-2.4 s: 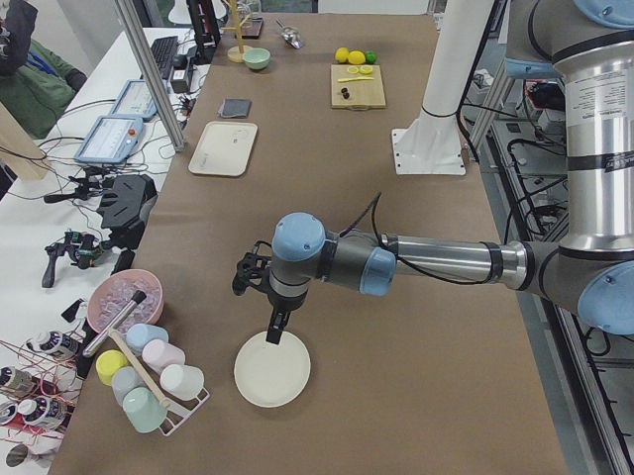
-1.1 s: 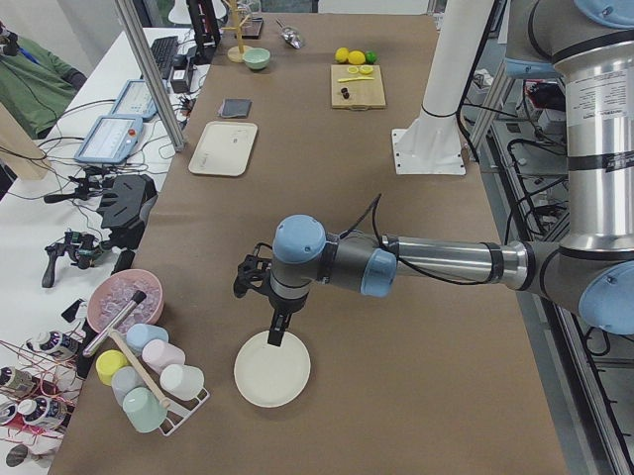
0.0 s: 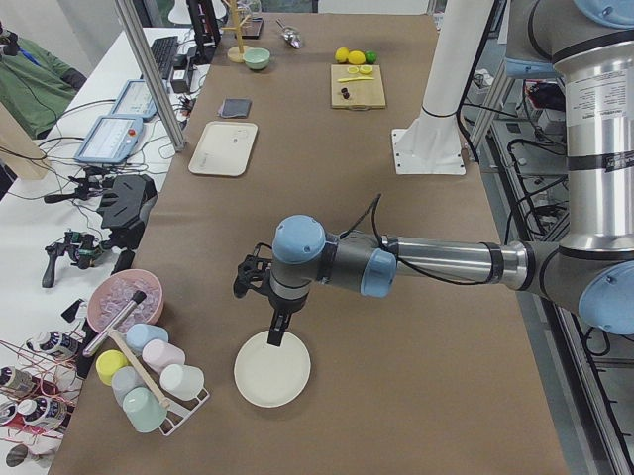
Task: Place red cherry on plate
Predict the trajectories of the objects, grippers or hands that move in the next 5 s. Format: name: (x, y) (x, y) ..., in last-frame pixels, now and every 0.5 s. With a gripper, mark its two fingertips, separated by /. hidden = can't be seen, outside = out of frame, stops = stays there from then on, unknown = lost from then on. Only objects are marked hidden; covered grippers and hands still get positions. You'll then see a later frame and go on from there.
robot's left gripper: (276, 340)/(288, 305) (277, 340)/(288, 306) (277, 341)/(289, 306) (276, 340)/(288, 306) (276, 341)/(288, 307) (272, 330)/(286, 297) (280, 361)/(292, 325) (294, 416)/(302, 376) (300, 435)/(301, 393) (297, 435)/(292, 394) (288, 415)/(285, 377)

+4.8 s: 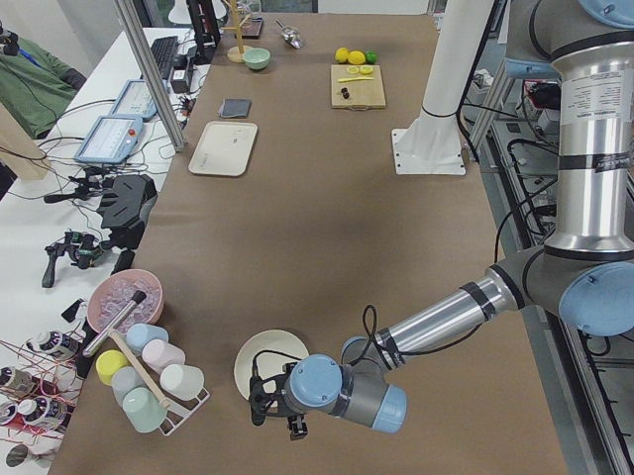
round cream plate: (272, 368) (273, 368) (274, 368) (280, 365) (285, 356) (287, 344) (269, 322) (264, 276) (270, 209) (277, 144) (299, 143)
robot's left gripper: (293, 426)/(288, 386) (290, 408)/(289, 371) (306, 411)/(304, 376) (313, 414)/(310, 380) (306, 397)/(305, 387) (289, 376)/(289, 375) (257, 330)/(257, 328) (239, 234)/(239, 233) (271, 172)/(271, 171) (305, 157)/(305, 156) (316, 159)/(316, 158)
robot's right gripper: outside outside outside outside outside outside outside outside outside (307, 3)/outside (309, 25)/(309, 20)

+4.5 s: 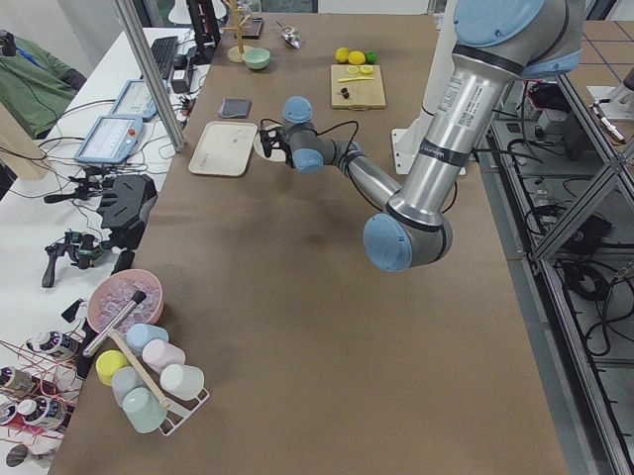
round cream plate: (276, 144) (299, 143) (315, 143) (319, 146) stops
robot's left gripper: (305, 157)/(305, 156) (316, 159)/(316, 158) (326, 161)/(325, 160) (329, 163)/(328, 161) (323, 160)/(319, 140) (310, 156)/(309, 135) (305, 160)/(304, 139) stops
robot's right gripper: (308, 3)/outside (308, 25)/(309, 19) (316, 38)/(316, 32) (318, 43)/(318, 37) (327, 59)/(324, 51) (339, 74)/(335, 65) (340, 81)/(341, 72) (343, 88)/(346, 78) stops

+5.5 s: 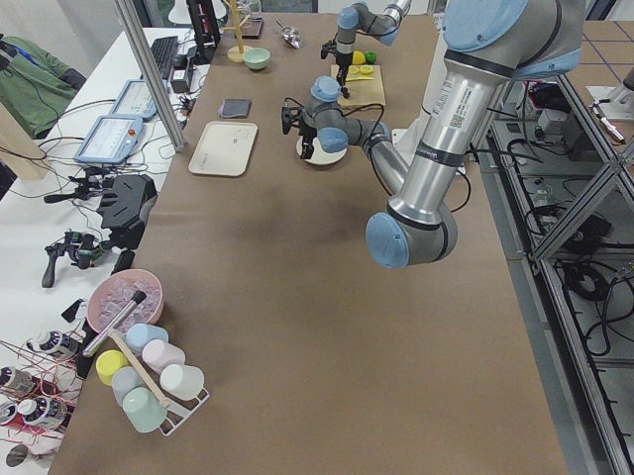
pair of dark red cherries: (345, 93) (345, 93) (345, 93) (340, 100) (335, 109) (329, 118) (327, 129) (328, 141) (328, 148) stops
robot's left gripper: (303, 158)/(302, 137) (303, 158)/(302, 137) (303, 158)/(302, 137) (302, 157)/(301, 135) (291, 164)/(291, 142) (278, 187)/(279, 165) (272, 205)/(273, 182) (272, 207)/(273, 184) (271, 206)/(273, 183) (256, 214)/(257, 191) (241, 243)/(248, 219)
robot's right gripper: (341, 90)/(344, 84) (344, 92)/(346, 86) (345, 92)/(346, 88) (340, 86)/(341, 83) (332, 85)/(333, 83) (326, 107)/(327, 104) (327, 128)/(327, 125) (328, 143)/(328, 140) (322, 141)/(325, 132) (310, 102)/(315, 91) (303, 46)/(303, 34)

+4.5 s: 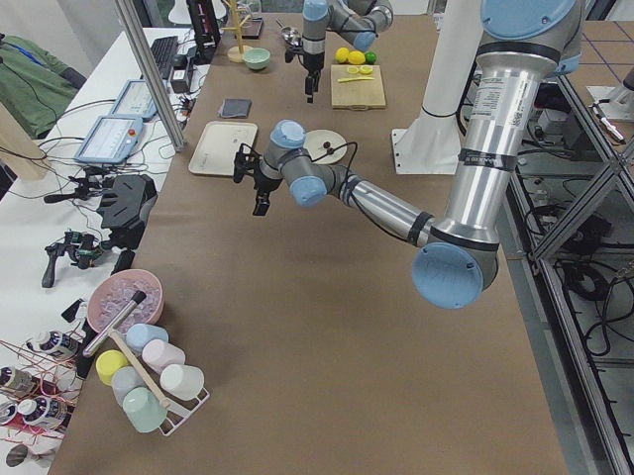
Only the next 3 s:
robot's left gripper: (256, 214)/(258, 190) (241, 243)/(248, 218) (231, 282)/(244, 252) (251, 329)/(261, 295) (262, 337)/(270, 302) stops
robot's right gripper: (311, 103)/(315, 92) (303, 47)/(304, 35) (309, 12)/(307, 3) (320, 2)/outside stops

